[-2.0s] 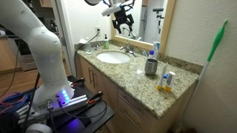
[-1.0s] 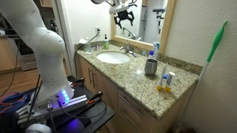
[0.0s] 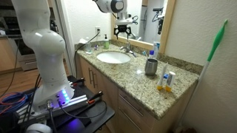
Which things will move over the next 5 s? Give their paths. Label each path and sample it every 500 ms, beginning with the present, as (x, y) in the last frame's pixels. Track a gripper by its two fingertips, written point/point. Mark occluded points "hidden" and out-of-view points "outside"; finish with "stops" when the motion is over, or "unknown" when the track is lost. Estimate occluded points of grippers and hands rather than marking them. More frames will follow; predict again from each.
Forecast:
gripper: (127, 39)/(118, 39) (132, 44)/(123, 44) (136, 45)/(128, 46) (136, 50)/(128, 51) (138, 54)/(130, 55) (138, 54)/(130, 55) (136, 55)/(129, 56) (133, 56)/(130, 56) stops

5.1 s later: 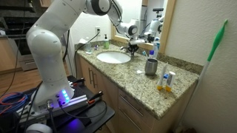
purple disposable razor: (132, 54) (133, 54) (131, 52) (127, 51) (124, 53) (123, 55) (123, 56) (123, 57) (122, 57) (122, 56) (123, 55)
gripper: (133, 55)/(132, 55) (134, 54)/(133, 54) (134, 53)/(133, 53) (130, 51)/(129, 51) (126, 56)/(125, 56) (126, 55)/(125, 55) (125, 57)/(124, 57) (124, 58)/(123, 59) (123, 58)/(122, 58) (123, 57)/(122, 57) (124, 56)/(123, 56)

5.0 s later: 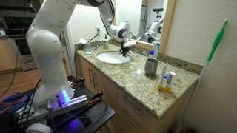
purple disposable razor: (123, 55) (122, 55) (122, 55) (121, 55) (122, 55) (124, 56) (127, 61) (129, 66) (132, 67) stops
gripper: (124, 56)/(123, 56) (125, 55)/(124, 56) (125, 56)/(124, 56) (122, 56)/(121, 56) (123, 55)/(121, 55) (124, 55)/(122, 55) (131, 58)/(129, 58) (129, 66)/(128, 66) (131, 68)/(130, 68) (134, 66)/(128, 65) (126, 56)/(117, 55)

